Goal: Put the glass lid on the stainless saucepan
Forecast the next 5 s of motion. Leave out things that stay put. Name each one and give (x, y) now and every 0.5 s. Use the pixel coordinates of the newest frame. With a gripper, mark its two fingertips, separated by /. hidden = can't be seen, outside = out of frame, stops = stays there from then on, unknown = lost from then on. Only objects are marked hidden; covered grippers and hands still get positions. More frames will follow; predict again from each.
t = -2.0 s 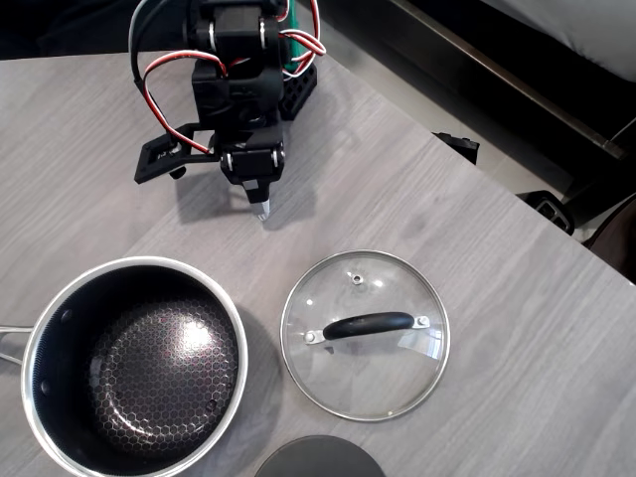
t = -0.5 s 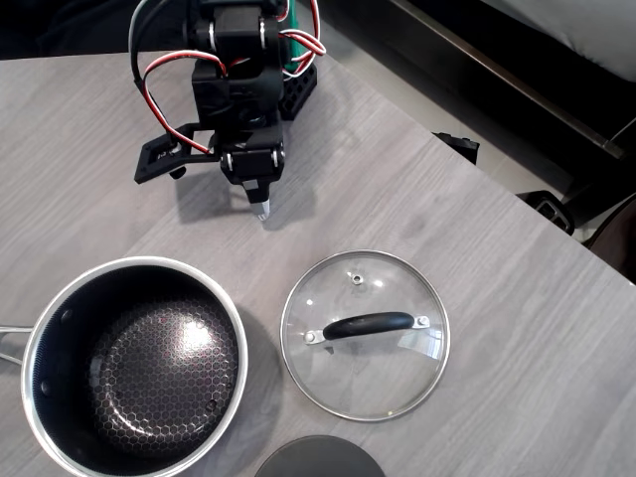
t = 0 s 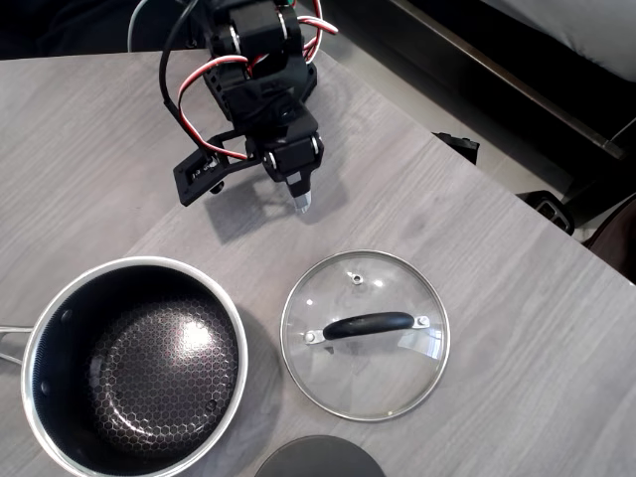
glass lid with black handle: (365, 335) (365, 335) (365, 335) (365, 335) (365, 335) (364, 329) (364, 321) (369, 314) (362, 330) (227, 358) (187, 359)
gripper: (297, 205)/(297, 205) (327, 227)/(327, 227) (402, 307)/(402, 307) (378, 290)/(383, 327) (368, 286)/(372, 323) (363, 294)/(366, 330) (362, 295)/(365, 329) (368, 296)/(369, 301) (404, 290)/(405, 295) (193, 302)/(190, 307) (112, 317)/(108, 322)

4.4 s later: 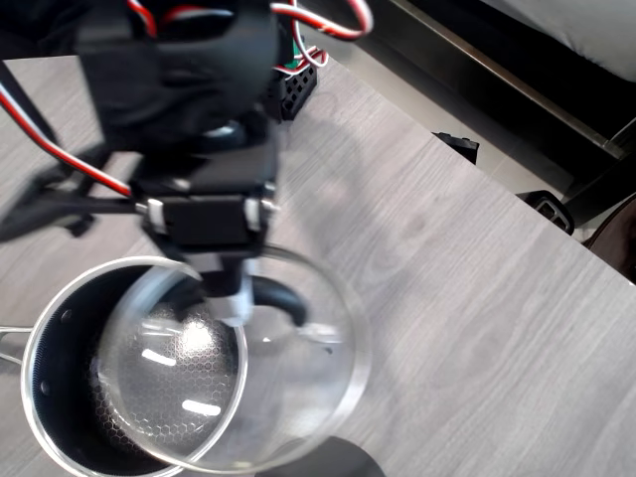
glass lid with black handle: (235, 358) (195, 359) (156, 360) (125, 361) (129, 362) (127, 366) (126, 369) (130, 369) stops
gripper: (247, 303)/(246, 308) (108, 308)/(104, 312) (101, 341)/(98, 346) (105, 355)/(101, 360) (104, 367)/(101, 372) (99, 373)/(95, 378) (107, 375)/(103, 380) (108, 378)/(93, 400) (118, 368)/(110, 381) (114, 372)/(111, 377) (105, 359)/(81, 396)

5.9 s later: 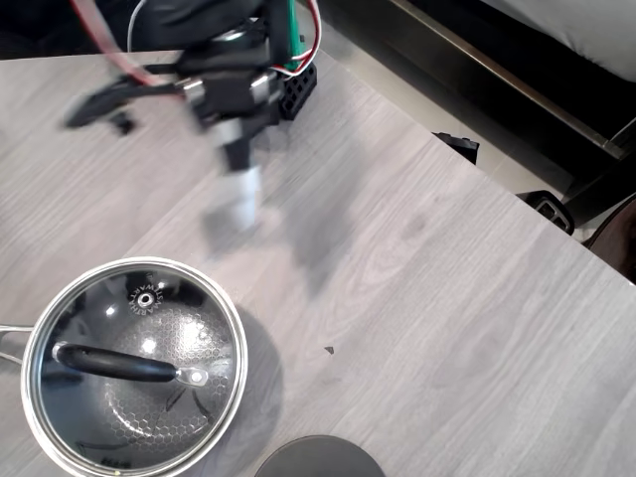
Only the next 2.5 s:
gripper: (252, 203)/(249, 215) (266, 213)/(266, 213) stops

